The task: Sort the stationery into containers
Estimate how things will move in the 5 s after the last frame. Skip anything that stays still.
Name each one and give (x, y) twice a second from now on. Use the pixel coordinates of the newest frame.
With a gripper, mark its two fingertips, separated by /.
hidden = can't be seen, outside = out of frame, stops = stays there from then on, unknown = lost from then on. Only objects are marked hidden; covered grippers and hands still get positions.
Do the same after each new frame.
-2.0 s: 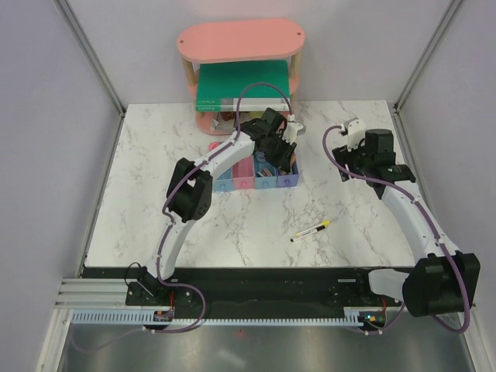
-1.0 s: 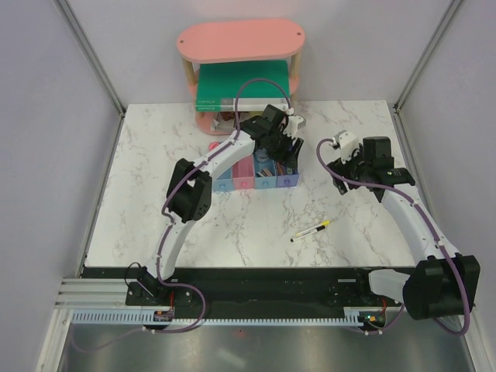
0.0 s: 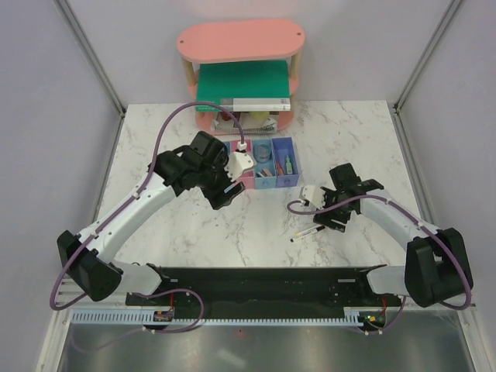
white marker with yellow cap: (313, 228) (313, 228) (308, 223) (305, 221) (301, 219) hidden (274, 180) (241, 159) (237, 160) (241, 164) (243, 167)
robot's left gripper: (219, 184)/(230, 203) (214, 184)/(224, 205) (209, 184)/(220, 205) (207, 185)/(218, 205) (206, 185)/(218, 205) (205, 186)/(216, 205) (198, 181)/(210, 202) (186, 172)/(201, 193) (184, 167)/(201, 192) (187, 166)/(203, 191) (196, 172)/(210, 198)
robot's right gripper: (331, 228)/(334, 209) (327, 225)/(328, 211) (322, 219)/(322, 217) (323, 226)/(323, 213) (314, 224)/(313, 212) (307, 216)/(307, 216) (284, 186)/(284, 186) (242, 162)/(242, 162) (241, 165)/(241, 165) (244, 164)/(251, 157) (292, 196)/(295, 174)

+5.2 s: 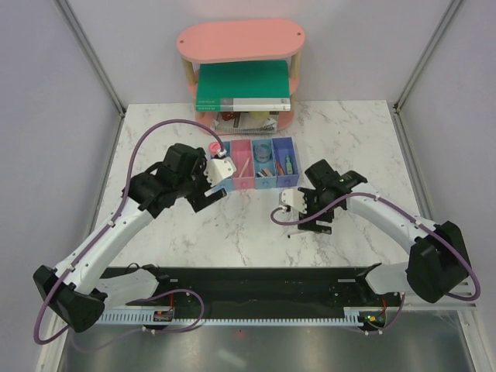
white marker with black cap: (306, 233) (306, 233) (303, 229) (277, 202) (243, 163) (244, 152) (240, 155) (236, 162) (233, 168) stops
robot's left gripper: (195, 170)/(209, 196) (189, 165)/(204, 192) (184, 167)/(199, 195) (177, 172)/(193, 199) (175, 173)/(192, 200) (181, 173)/(198, 201) (186, 170)/(203, 198) (186, 172)/(202, 199) (189, 172)/(205, 198) (188, 166)/(205, 191) (186, 163)/(203, 189)
robot's right gripper: (315, 231)/(314, 208) (314, 240)/(311, 217) (307, 232)/(307, 231) (273, 197)/(273, 196) (244, 162)/(245, 161) (246, 153)/(246, 153) (242, 155)/(242, 154) (235, 169)/(240, 163) (262, 155)/(274, 141) (282, 167)/(294, 154) (288, 171)/(300, 158)

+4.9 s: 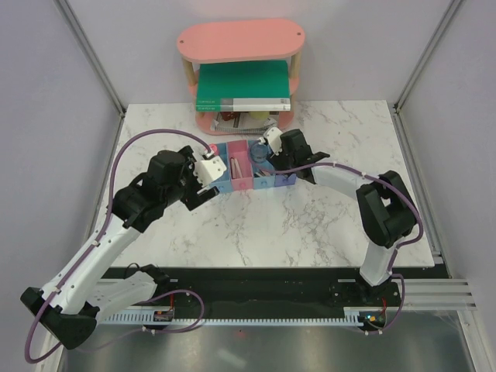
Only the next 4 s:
white marker with yellow cap: (238, 169) (243, 173) (246, 174) (251, 174) stops
white marker with black cap: (233, 168) (238, 172) (242, 173) (247, 173) stops
light blue bin with bottle: (219, 168) (222, 169) (225, 170) (230, 171) stops
pink bin: (239, 165) (243, 170) (247, 171) (252, 171) stops
light blue bin with clear jar: (261, 164) (265, 170) (269, 172) (274, 172) stops
purple bin: (283, 161) (287, 171) (291, 174) (297, 173) stops
bottle with pink cap: (215, 158) (220, 159) (224, 160) (228, 160) stops
robot's left gripper: (186, 164)/(203, 190) (187, 162)/(204, 188) (186, 162)/(204, 187) (186, 162)/(204, 188) (187, 163)/(204, 189) (188, 163)/(205, 189) (188, 167)/(205, 192) (193, 168)/(209, 193) (208, 165)/(224, 188)
robot's right gripper: (285, 167)/(296, 154) (295, 178)/(307, 165) (301, 181)/(312, 167) (311, 181)/(321, 167) (314, 180)/(324, 165) (303, 176)/(312, 161) (295, 179)/(304, 163) (295, 172)/(309, 149) (313, 164)/(335, 144)

